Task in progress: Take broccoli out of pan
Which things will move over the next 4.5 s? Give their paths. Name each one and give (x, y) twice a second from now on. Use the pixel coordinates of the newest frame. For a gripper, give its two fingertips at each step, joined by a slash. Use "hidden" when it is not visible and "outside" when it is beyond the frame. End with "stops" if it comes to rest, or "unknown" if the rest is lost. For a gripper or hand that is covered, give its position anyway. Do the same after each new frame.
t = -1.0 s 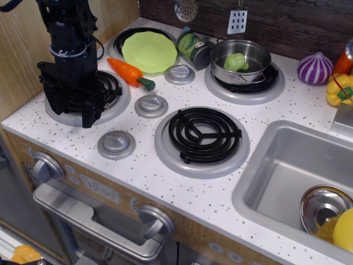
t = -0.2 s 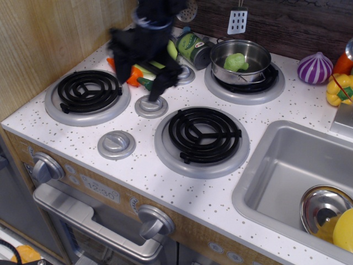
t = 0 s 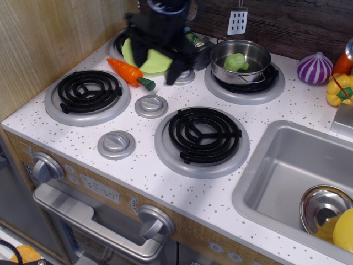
green toy broccoli: (236, 63) (236, 63) (236, 63) (235, 63) (234, 64) (231, 60) (230, 54) (212, 41) (188, 53) (189, 59)
black robot gripper: (139, 66)/(170, 84) (173, 65)/(202, 80) (207, 63)/(234, 77) (214, 57)/(240, 68) (217, 66)/(243, 75) (218, 63)/(239, 72) (217, 57)/(236, 67) (198, 43)/(218, 55) (173, 55)/(193, 68) (174, 61)/(195, 73)

